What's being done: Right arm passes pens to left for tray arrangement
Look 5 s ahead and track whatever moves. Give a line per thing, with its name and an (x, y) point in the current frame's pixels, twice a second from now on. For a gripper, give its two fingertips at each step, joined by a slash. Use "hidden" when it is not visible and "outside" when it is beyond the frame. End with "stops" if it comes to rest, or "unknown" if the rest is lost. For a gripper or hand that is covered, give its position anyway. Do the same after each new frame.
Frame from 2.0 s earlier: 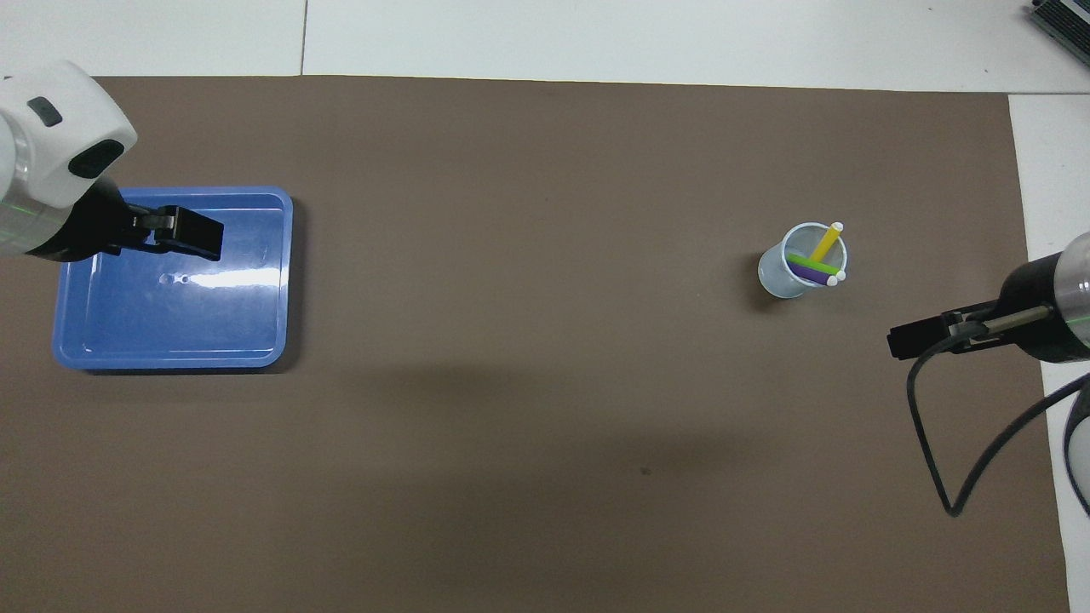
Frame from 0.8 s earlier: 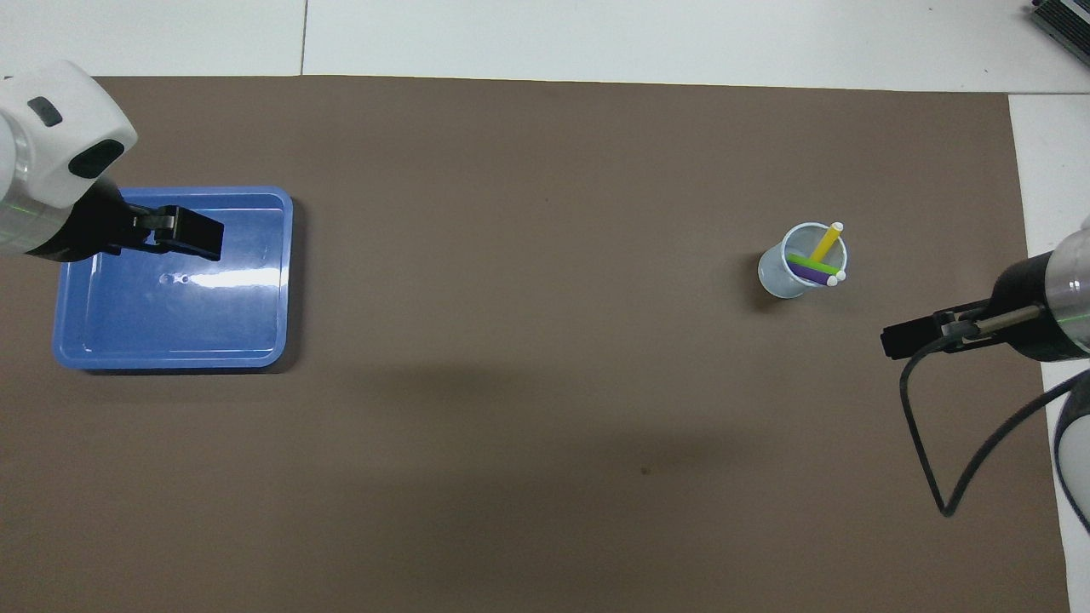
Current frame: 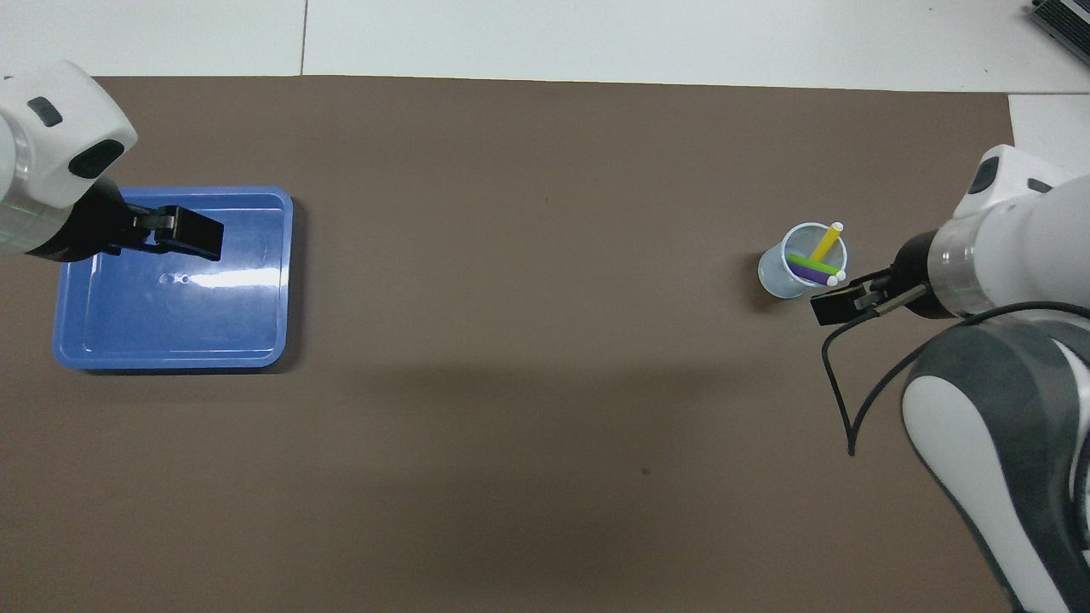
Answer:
robot's left gripper: (210, 248)/(116, 243) (210, 248)/(117, 243) (210, 248)/(116, 243) (210, 248)/(116, 243) (210, 248)/(116, 243) (210, 248)/(116, 243) (210, 248)/(116, 243) (207, 247)/(113, 243) (188, 244)/(94, 242) (204, 237)/(113, 235) (196, 251)/(107, 252)
robot's right gripper: (892, 273)/(819, 304) (833, 249)/(772, 278) (824, 252)/(768, 284) (828, 269)/(773, 298) (824, 278)/(770, 305) (824, 283)/(788, 301) (828, 285)/(799, 299) (827, 276)/(801, 290) (827, 278)/(809, 288) (823, 281)/(813, 286) (825, 275)/(816, 281)

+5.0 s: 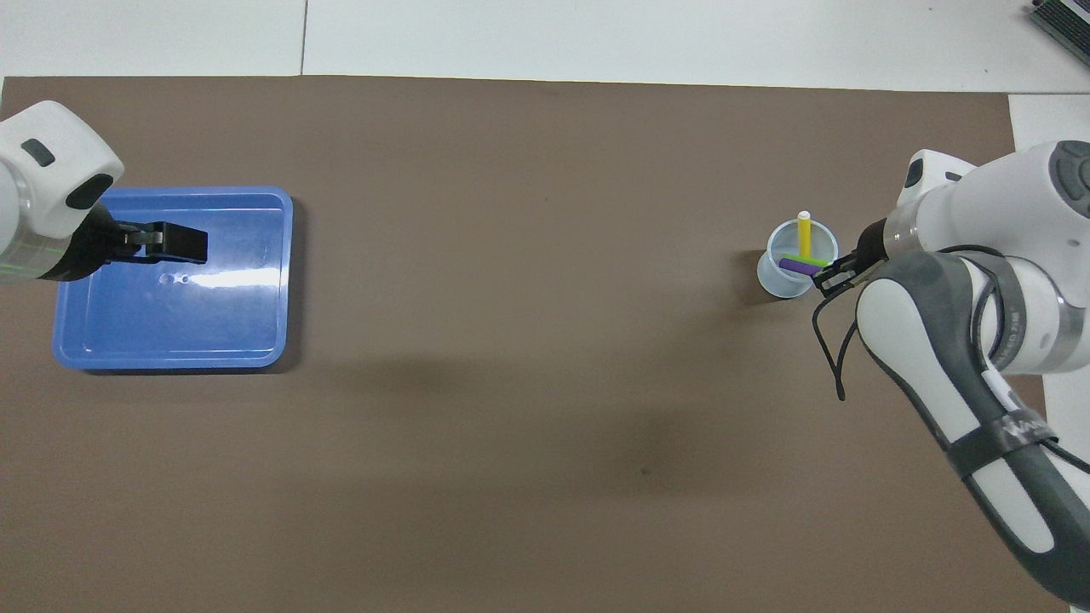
purple pen: (802, 269) (802, 254) (769, 261) (696, 272) (615, 290) (508, 309) (425, 327) (383, 338) (369, 341) stops
green pen: (812, 262) (786, 264) (809, 270) hidden hidden hidden (814, 271) stops
robot's left gripper: (195, 251)/(106, 252) (188, 261)/(98, 263) (172, 266)/(84, 269) (208, 261)/(125, 263) (193, 312)/(128, 340) (221, 268)/(182, 343) (285, 224)/(277, 313) (347, 243)/(339, 329) (363, 284)/(345, 367) (346, 296)/(323, 379) (373, 306)/(352, 378)
robot's right gripper: (826, 275)/(816, 280) (837, 261)/(826, 268) (815, 267)/(804, 274) (720, 284)/(707, 288) (607, 318)/(594, 316) (512, 336)/(499, 328) (433, 345)/(422, 333) (397, 360)/(387, 348) (381, 368)/(370, 356) stops

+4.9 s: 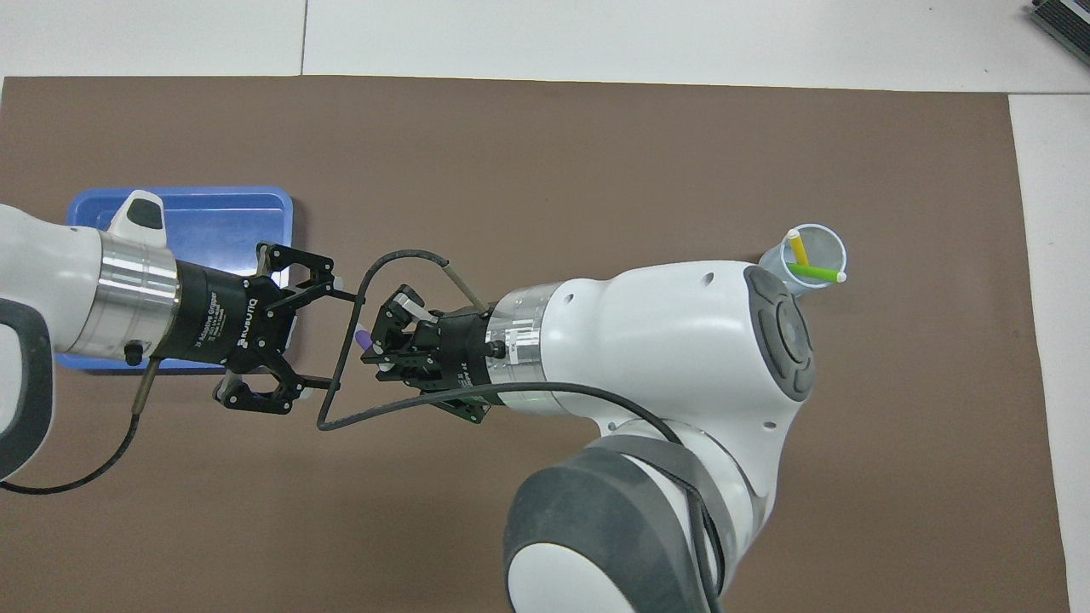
purple pen: (368, 342) (368, 344) (368, 344) (368, 344) (379, 360) (340, 366) (265, 335) (229, 305) (218, 282) (225, 279) (233, 282)
robot's left gripper: (367, 301)/(344, 379) (373, 332)/(367, 354) (373, 334)/(368, 350) (375, 330)/(370, 346) (376, 337)/(369, 351) (344, 346)/(334, 357) (259, 306)/(248, 311) (201, 296)/(189, 298) (229, 267)/(219, 268) (232, 265)/(221, 266) (241, 268)/(230, 269)
robot's right gripper: (380, 369)/(370, 356) (380, 371)/(368, 358) (381, 369)/(371, 356) (383, 370)/(370, 355) (464, 393)/(399, 354) (584, 326)/(506, 319) (715, 249)/(650, 280) (764, 224)/(713, 270) (781, 225)/(750, 258) (802, 215)/(774, 247) (798, 220)/(774, 248)

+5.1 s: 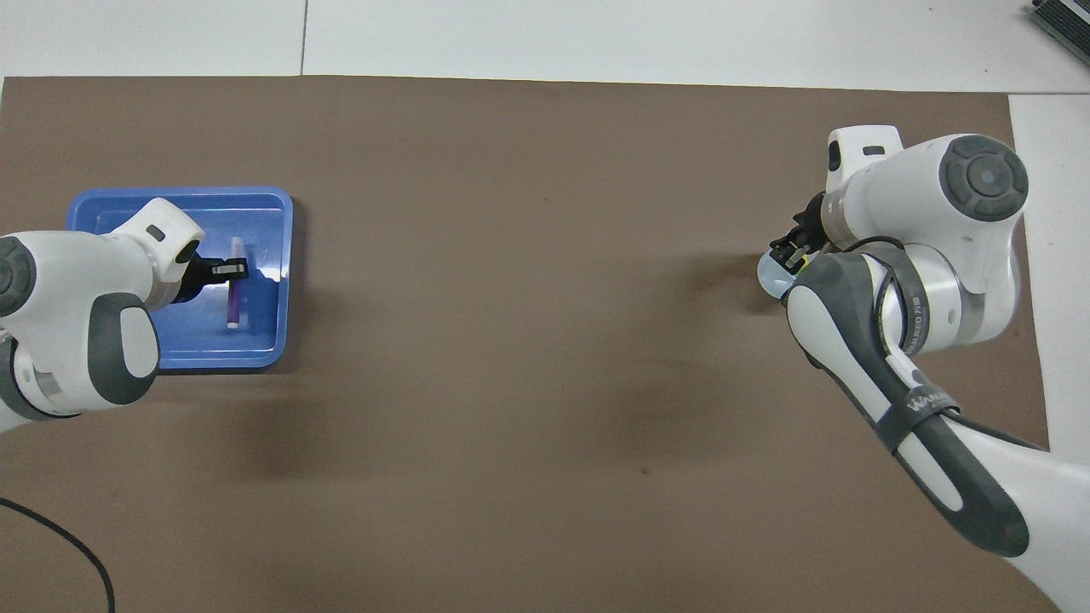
yellow pen: (800, 257) (800, 257) (801, 256) (805, 250) (804, 240) (759, 269) (640, 315) (535, 332) (427, 320) (397, 330) (397, 330)
robot's left gripper: (241, 268)/(231, 269) (247, 271)/(236, 272) (253, 270)/(229, 273) (251, 268)/(222, 271) (244, 253)/(185, 257) (194, 238)/(129, 243) (206, 250)/(147, 266) (228, 239)/(187, 289) (237, 232)/(214, 302) (203, 230)/(193, 320) (308, 263)/(310, 354)
robot's right gripper: (797, 221)/(775, 247) (796, 227)/(784, 240) (796, 230)/(788, 239) (809, 218)/(801, 228) (800, 203)/(792, 215) (736, 230)/(725, 240) (656, 273)/(643, 277) (549, 302)/(536, 295) (466, 294)/(456, 281) (446, 309)/(436, 296) (446, 310)/(436, 297)

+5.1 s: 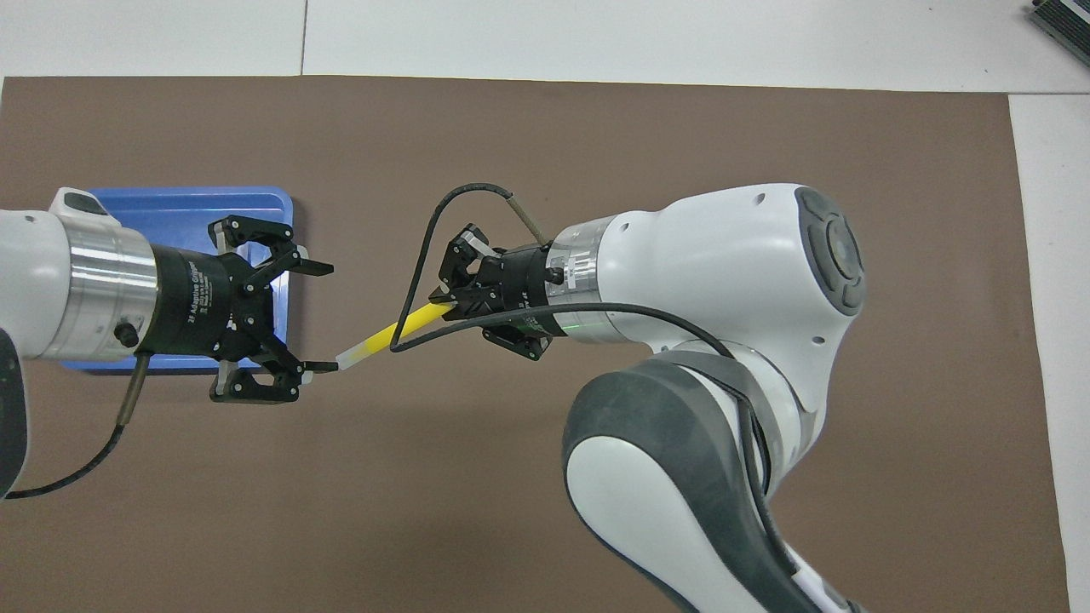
yellow pen: (397, 330) (397, 330) (397, 330) (395, 325) (380, 325) (358, 328) (341, 352) (321, 361) (288, 352) (207, 310) (181, 275)
robot's left gripper: (323, 271)/(327, 360) (363, 279)/(378, 362) (374, 302)/(385, 356) (387, 317)/(391, 336) (385, 317)/(389, 335) (353, 314)/(354, 332) (329, 338)/(326, 354) (328, 347)/(322, 361) (270, 323)/(260, 332) (205, 291)/(192, 295) (182, 260)/(169, 263)
robot's right gripper: (446, 310)/(436, 297) (446, 310)/(436, 297) (446, 310)/(436, 297) (446, 308)/(436, 295) (445, 309)/(435, 295) (465, 327)/(431, 286) (592, 311)/(519, 293) (718, 236)/(653, 270) (810, 204)/(764, 258) (843, 216)/(806, 271) (853, 229)/(820, 280)

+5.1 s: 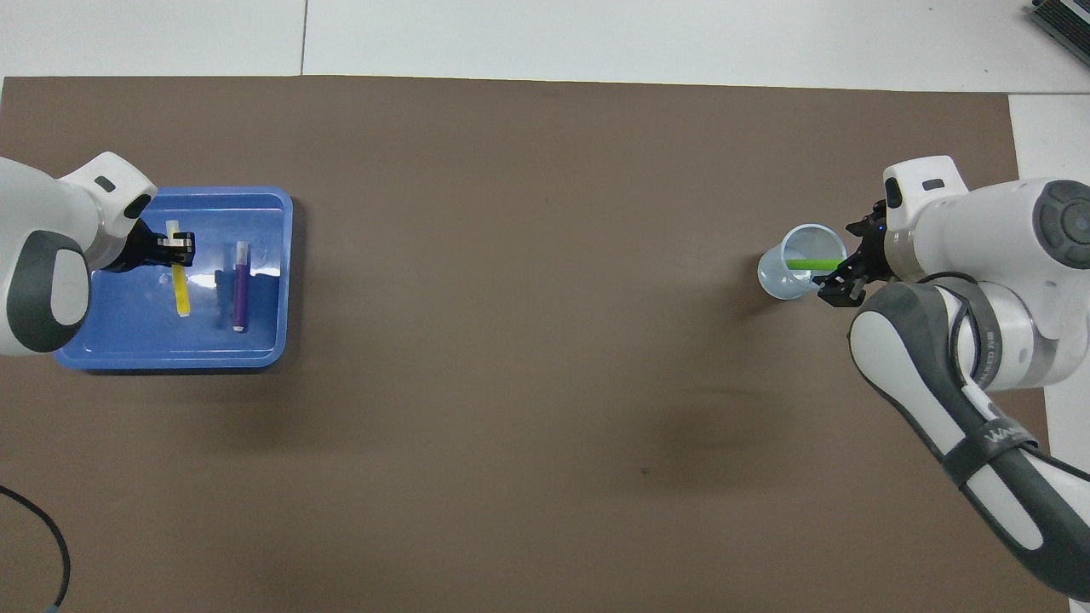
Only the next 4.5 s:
robot's left gripper: (184, 257)/(171, 259) (180, 259)/(167, 259) (189, 267)/(177, 267) (202, 269)/(167, 269) (201, 267)/(161, 267) (191, 256)/(135, 257) (182, 244)/(117, 244) (184, 224)/(114, 228) (190, 231)/(127, 262) (201, 235)/(155, 295)
robot's right gripper: (851, 232)/(818, 281) (840, 244)/(823, 271) (844, 248)/(829, 271) (843, 253)/(836, 265) (832, 253)/(825, 264) (814, 246)/(807, 257) (815, 245)/(808, 256) (806, 243)/(799, 255) (827, 245)/(820, 257) (829, 236)/(820, 248)

